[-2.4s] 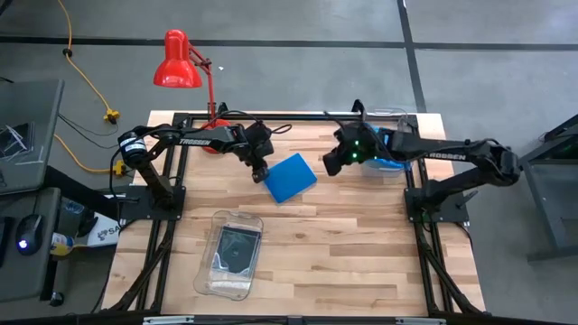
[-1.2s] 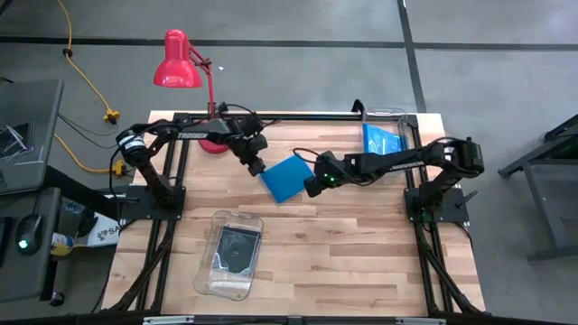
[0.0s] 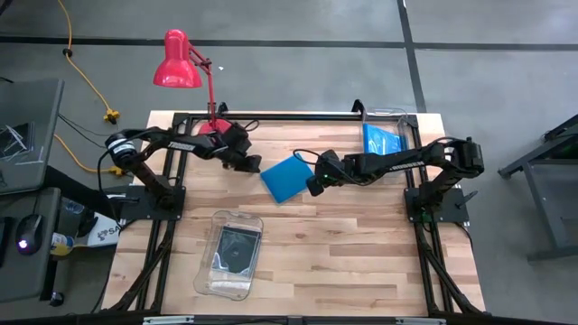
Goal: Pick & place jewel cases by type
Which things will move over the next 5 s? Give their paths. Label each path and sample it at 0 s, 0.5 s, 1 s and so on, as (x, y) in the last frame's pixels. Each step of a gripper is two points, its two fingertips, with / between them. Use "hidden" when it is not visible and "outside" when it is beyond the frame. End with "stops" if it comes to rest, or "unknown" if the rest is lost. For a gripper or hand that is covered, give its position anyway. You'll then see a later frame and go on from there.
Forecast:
blue plastic jewel case: (288, 178) (289, 178) (289, 178) (289, 178) (289, 178) (289, 178) (285, 178) (277, 181) (271, 183) stops
robot's right gripper: (319, 176)/(320, 176) (317, 175)/(323, 172) (315, 177)/(323, 174) (313, 180)/(321, 178) (312, 179)/(320, 177) (310, 177)/(321, 174) (303, 184)/(313, 181) (289, 185)/(298, 183) (283, 183)/(291, 180) (280, 182)/(288, 180) (278, 183)/(286, 183)

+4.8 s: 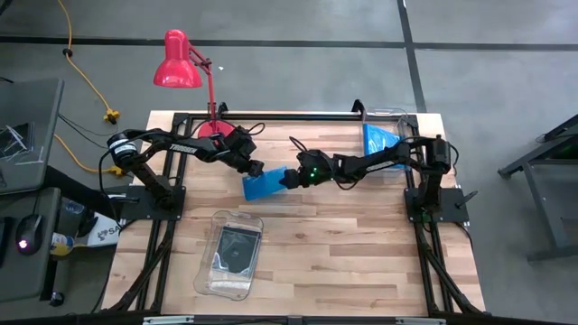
blue plastic jewel case: (267, 183) (266, 185) (266, 186) (267, 188) (267, 190) (267, 192) (277, 182) (293, 158) (304, 137) (312, 113) (337, 88)
robot's left gripper: (259, 172)/(263, 174) (260, 172)/(264, 173) (260, 171)/(264, 173) (266, 159)/(270, 161) (267, 153)/(272, 154) (268, 155)/(273, 156) (264, 154)/(269, 155) (263, 155)/(267, 157) (260, 158)/(264, 161) (261, 164)/(265, 167) (263, 168)/(267, 172)
robot's right gripper: (278, 183)/(286, 182) (279, 184)/(285, 184) (282, 186)/(286, 185) (287, 190)/(289, 190) (288, 200)/(289, 199) (291, 200)/(292, 199) (296, 192)/(296, 191) (312, 170)/(312, 170) (325, 152)/(326, 151) (333, 134)/(334, 134) (353, 118)/(353, 117)

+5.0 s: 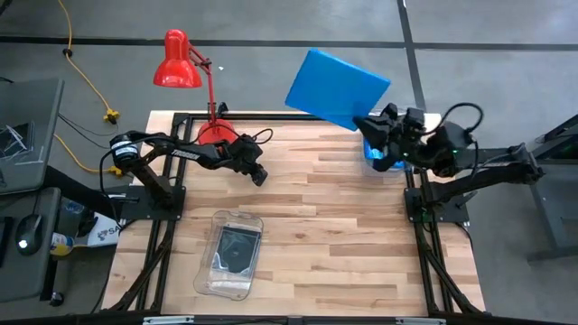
blue plastic jewel case: (337, 88) (361, 87) (414, 79) (461, 171) (472, 242) (423, 238) (340, 174) (317, 132) (331, 114) (343, 102) (342, 111)
robot's left gripper: (263, 168)/(267, 172) (263, 168)/(267, 172) (263, 168)/(267, 172) (263, 168)/(267, 172) (263, 168)/(267, 172) (262, 169)/(265, 173) (261, 169)/(265, 173) (261, 169)/(265, 173) (261, 169)/(265, 173) (263, 171)/(267, 175) (293, 153)/(292, 157)
robot's right gripper: (353, 118)/(353, 117) (371, 119)/(371, 118) (407, 112)/(406, 111) (433, 159)/(433, 157) (440, 209)/(439, 208) (417, 213)/(416, 211) (355, 181)/(354, 180) (339, 140)/(339, 139) (350, 126)/(350, 126) (361, 121)/(362, 121) (362, 128)/(363, 128)

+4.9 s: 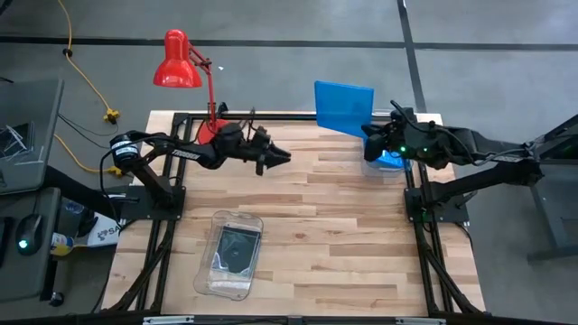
blue plastic jewel case: (344, 108) (333, 123) (331, 127) (334, 129) (336, 130) (339, 127) (342, 124) (342, 122) (333, 130) (324, 148) (322, 154)
robot's left gripper: (291, 157)/(291, 161) (302, 143)/(299, 148) (305, 145)/(303, 151) (306, 144)/(304, 151) (306, 139)/(305, 145) (306, 136)/(305, 143) (306, 137)/(305, 142) (303, 124)/(303, 128) (289, 125)/(286, 126) (289, 119)/(285, 120) (293, 131)/(290, 132)
robot's right gripper: (363, 126)/(364, 126) (356, 138)/(356, 138) (352, 142)/(352, 142) (352, 145)/(353, 145) (359, 146)/(360, 145) (360, 147)/(360, 146) (364, 136)/(365, 135) (368, 126)/(368, 125) (360, 130)/(360, 130) (349, 145)/(349, 144) (349, 154)/(348, 154)

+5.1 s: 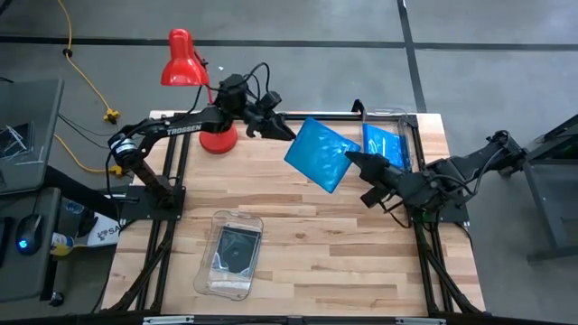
blue plastic jewel case: (322, 154) (322, 158) (322, 157) (326, 151) (329, 149) (346, 153) (364, 157) (374, 153) (371, 137) (371, 126) (375, 134)
robot's left gripper: (295, 136)/(291, 137) (299, 140)/(295, 141) (303, 150)/(299, 151) (304, 146)/(303, 147) (306, 149)/(306, 150) (315, 150)/(315, 151) (341, 162)/(341, 163) (359, 151)/(360, 152) (352, 129)/(354, 129) (354, 130)/(355, 130) (360, 136)/(361, 136)
robot's right gripper: (349, 154)/(348, 154) (348, 156)/(348, 156) (348, 156)/(348, 155) (355, 146)/(355, 145) (368, 122)/(372, 116) (407, 82)/(416, 77) (432, 72)/(442, 68) (435, 71)/(445, 68) (435, 74)/(445, 70) stops

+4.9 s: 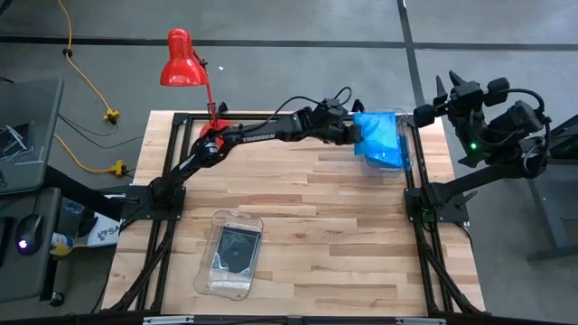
blue plastic jewel case: (376, 134) (370, 136) (372, 138) (374, 140) (376, 137) (379, 137) (382, 142) (384, 146) stops
robot's left gripper: (362, 137)/(363, 137) (358, 139)/(359, 139) (359, 135)/(360, 134) (361, 136)/(364, 136) (364, 127)/(366, 127) (364, 129)/(367, 129) (367, 131)/(370, 132) (367, 132)/(373, 133) (366, 128)/(372, 129) (378, 123)/(381, 126) (381, 115)/(379, 123)

